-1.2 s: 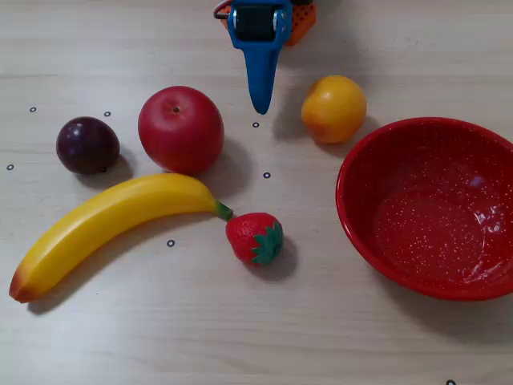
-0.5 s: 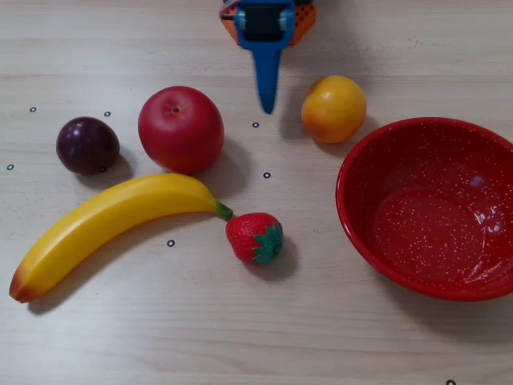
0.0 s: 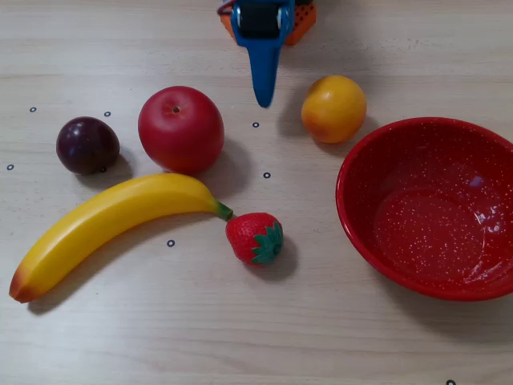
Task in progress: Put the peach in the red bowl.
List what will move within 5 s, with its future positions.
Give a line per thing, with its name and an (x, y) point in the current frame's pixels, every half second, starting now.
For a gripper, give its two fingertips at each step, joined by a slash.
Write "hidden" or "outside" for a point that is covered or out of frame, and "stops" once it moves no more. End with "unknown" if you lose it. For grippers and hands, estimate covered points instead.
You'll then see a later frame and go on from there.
yellow-orange peach: (333, 109) (333, 109) (333, 109) (333, 109) (333, 109) (331, 112) (328, 117) (325, 120) (325, 120) (330, 108) (431, 45)
blue robot gripper: (265, 105)/(265, 100) (293, 44)/(291, 42) (315, 91)/(316, 80) (316, 125)/(328, 85) (339, 138)/(346, 89) (334, 149)/(343, 98) (318, 157)/(335, 105) (305, 162)/(328, 111) (307, 159)/(328, 110) (313, 148)/(326, 100) (433, 84)/(415, 47)

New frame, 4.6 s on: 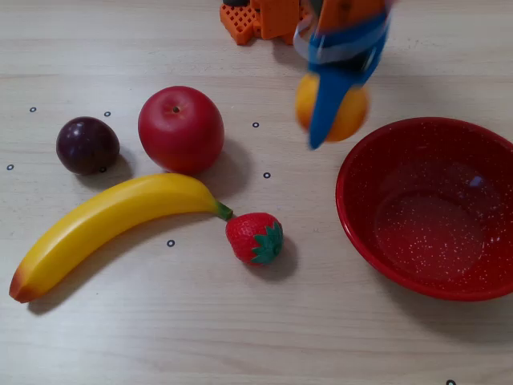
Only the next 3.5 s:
yellow-orange peach: (332, 105) (455, 30) (451, 182) (420, 231) (413, 236) (433, 245) (451, 245) (463, 245)
blue robot gripper: (314, 146)/(325, 98) (463, 68)/(437, 34) (479, 201)/(435, 149) (451, 182)/(421, 143) (355, 89)/(347, 76) (295, 73)/(293, 68) (274, 95)/(274, 90) (262, 108)/(263, 103)

